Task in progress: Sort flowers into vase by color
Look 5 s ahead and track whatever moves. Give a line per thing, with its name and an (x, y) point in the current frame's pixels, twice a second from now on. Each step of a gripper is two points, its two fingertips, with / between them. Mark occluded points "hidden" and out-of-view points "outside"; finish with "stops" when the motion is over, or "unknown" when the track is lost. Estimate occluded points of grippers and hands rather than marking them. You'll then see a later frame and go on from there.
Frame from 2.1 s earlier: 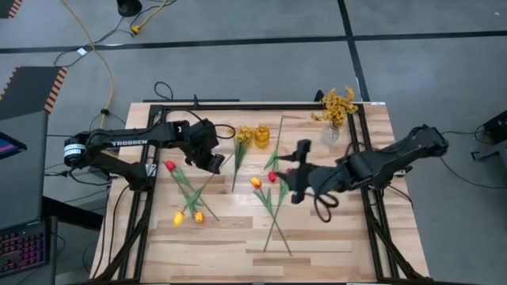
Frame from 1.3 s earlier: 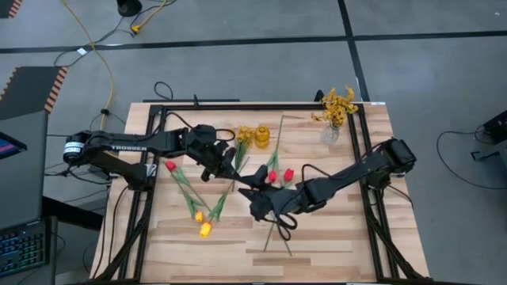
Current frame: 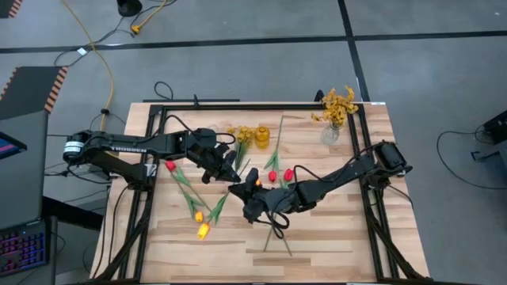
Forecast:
yellow tulip: (220, 204) (221, 204) (221, 203) (228, 188) (239, 165) (248, 117) (257, 100) (266, 98) (265, 101) (263, 103) (261, 106)
robot's left gripper: (240, 181)/(240, 181) (240, 180)/(241, 180) (239, 181)/(241, 183) (239, 174)/(240, 178) (226, 161)/(226, 166) (210, 148)/(211, 156) stops
robot's right gripper: (230, 187)/(230, 186) (230, 187)/(230, 186) (230, 189)/(230, 187) (235, 188)/(235, 187) (247, 167)/(247, 166) (249, 123)/(249, 122) (258, 108)/(259, 107) (263, 111)/(264, 110) (259, 113)/(259, 112) stops

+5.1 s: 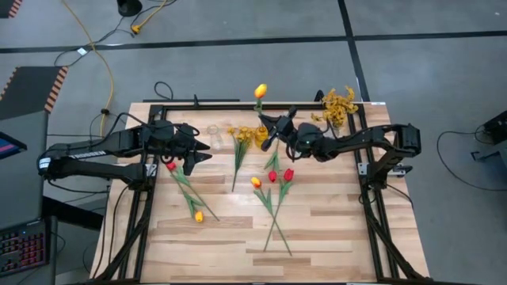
yellow tulip: (261, 106) (260, 109) (260, 119) (260, 127) stops
robot's left gripper: (210, 148)/(212, 156) (210, 148)/(212, 156) (210, 148)/(212, 156) (210, 148)/(212, 156) (203, 155)/(206, 161) (190, 165)/(195, 168) (182, 173)/(189, 173) (184, 186)/(191, 184) (186, 189)/(193, 187) (188, 189)/(196, 187) (193, 187)/(195, 187)
robot's right gripper: (259, 116)/(260, 115) (259, 116)/(261, 115) (258, 119)/(262, 114) (257, 122)/(264, 114) (261, 124)/(268, 116) (267, 132)/(274, 122) (270, 146)/(275, 136) (270, 159)/(274, 147) stops

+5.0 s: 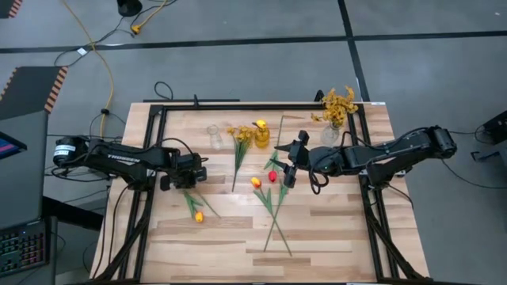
red tulip: (189, 184) (198, 178) (206, 173) (207, 158) (194, 130) (183, 108) (185, 102) (196, 106) (194, 107) (197, 115) (205, 128)
robot's left gripper: (193, 187)/(195, 187) (196, 185)/(197, 185) (210, 180)/(210, 180) (212, 166)/(212, 166) (203, 136)/(203, 136) (191, 113)/(191, 113) (194, 109)/(194, 109) (203, 114)/(204, 114) (202, 112)/(207, 117) (204, 119)/(212, 127) (204, 127)/(211, 136)

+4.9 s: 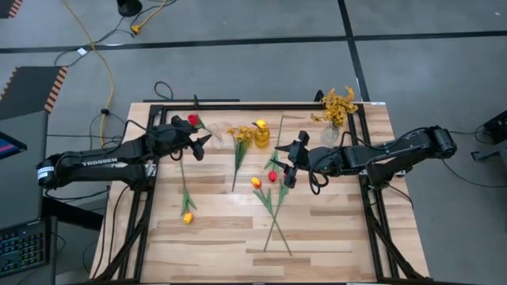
yellow tulip: (261, 128) (261, 128) (261, 128) (261, 128) (261, 128) (261, 128) (261, 128) (261, 128) (265, 129) (285, 132) (290, 132)
yellow flower bunch with green stems: (240, 151) (240, 151) (240, 151) (240, 151) (240, 151) (240, 151) (240, 151) (241, 151) (247, 153) (255, 156) (248, 159)
amber glass vase: (261, 138) (261, 138) (261, 138) (261, 138) (261, 138) (261, 138) (261, 138) (261, 138) (265, 138) (280, 140) (283, 141)
robot's left gripper: (204, 126)/(211, 135) (202, 125)/(209, 133) (195, 132)/(201, 141) (201, 161)/(205, 170) (222, 166)/(228, 174) (231, 166)/(240, 173) (235, 163)/(244, 170) (238, 160)/(247, 166) (246, 164)/(250, 167) (249, 170)/(249, 171) (239, 172)/(239, 172)

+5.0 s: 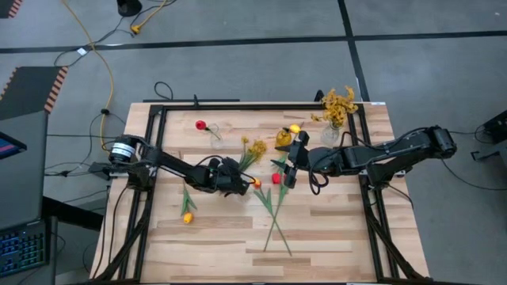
yellow flower bunch with green stems: (248, 159) (246, 158) (253, 152) (259, 140) (263, 139) (267, 142) (270, 145) (272, 148) (274, 151) (300, 144) (331, 135)
robot's left gripper: (239, 172)/(239, 172) (234, 171)/(234, 171) (237, 166)/(238, 167) (243, 157)/(244, 158) (244, 157)/(245, 157) (245, 160)/(245, 161) (247, 165)/(247, 166) (247, 165)/(247, 166) (246, 163)/(247, 170) (241, 160)/(243, 173) (242, 162)/(243, 175)
robot's right gripper: (271, 160)/(276, 148) (270, 169)/(273, 157) (270, 181)/(273, 169) (270, 179)/(272, 168) (267, 165)/(268, 153) (255, 169)/(255, 155) (249, 165)/(249, 151) (246, 164)/(246, 157) (247, 161)/(247, 159) (276, 155)/(277, 153) (314, 134)/(315, 133)

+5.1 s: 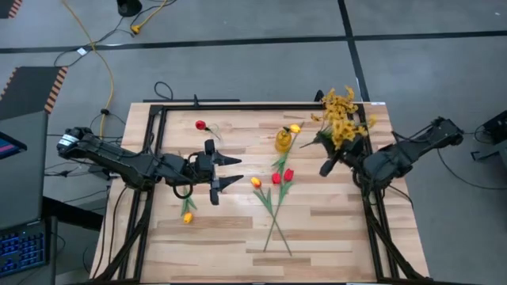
yellow flower bunch with green stems: (337, 133) (353, 126) (364, 117) (382, 106) (385, 106) (382, 111) (381, 115) (377, 116) (371, 117) (364, 116) (360, 116)
robot's right gripper: (318, 133)/(319, 132) (334, 127)/(335, 126) (344, 120)/(345, 119) (361, 110)/(362, 109) (365, 107)/(366, 107) (363, 111)/(364, 111) (360, 114)/(361, 114) (359, 115)/(360, 115) (355, 116)/(356, 116) (350, 117)/(352, 117) (350, 117)/(351, 117)

